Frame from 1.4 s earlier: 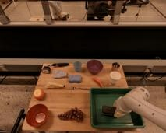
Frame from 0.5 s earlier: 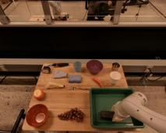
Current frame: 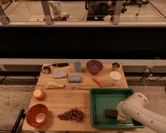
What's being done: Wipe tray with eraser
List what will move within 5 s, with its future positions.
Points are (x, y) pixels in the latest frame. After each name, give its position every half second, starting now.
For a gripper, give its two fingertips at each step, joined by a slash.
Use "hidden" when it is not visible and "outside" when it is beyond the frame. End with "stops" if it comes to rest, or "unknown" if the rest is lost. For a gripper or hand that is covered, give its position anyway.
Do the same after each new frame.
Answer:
black eraser: (115, 114) (117, 112) (120, 110) (122, 108) (121, 104) (119, 101) (115, 102) (113, 102) (110, 102) (108, 102) (107, 104)
robot's right gripper: (118, 111)/(118, 110) (123, 111)/(123, 110) (127, 111)/(127, 109) (126, 106)/(126, 105) (124, 100)/(124, 99) (123, 99)/(123, 98) (119, 99)/(119, 98) (116, 99)/(116, 98) (114, 98)/(113, 97) (110, 98)/(110, 97) (110, 100)/(110, 99)

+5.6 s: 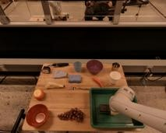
black eraser: (108, 109) (110, 116) (115, 119) (122, 117) (124, 113) (122, 106) (120, 100) (117, 100) (112, 101) (109, 103) (107, 105)
robot's right gripper: (111, 105)/(111, 104) (112, 112)/(112, 111) (118, 115)/(117, 113) (126, 114)/(126, 113) (128, 111)/(128, 109) (125, 103)/(125, 102) (123, 97)/(123, 96) (120, 97)/(120, 96) (114, 96)/(114, 95) (110, 96)/(110, 95) (108, 97)/(107, 96)

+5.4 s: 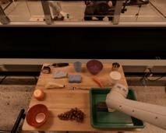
black eraser: (105, 107) (109, 113) (112, 117) (116, 118) (123, 117) (122, 111) (121, 106) (121, 101) (119, 101) (116, 101) (116, 105)
robot's right gripper: (109, 102)/(109, 101) (112, 108)/(112, 107) (114, 113)/(114, 112) (119, 114)/(119, 112) (129, 114)/(128, 112) (126, 108)/(126, 107) (127, 101)/(127, 100) (126, 97)/(126, 96) (119, 96)/(119, 95) (119, 98)/(119, 97) (121, 103)/(121, 101)

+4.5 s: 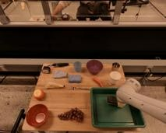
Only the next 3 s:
black eraser: (116, 101) (116, 105) (115, 107) (115, 107) (116, 109) (117, 111) (117, 111)
robot's right gripper: (119, 98)/(119, 97) (121, 103)/(121, 101) (118, 106)/(118, 99) (118, 114)/(118, 96) (119, 115)/(120, 95) (121, 112)/(123, 92) (128, 110)/(130, 90)

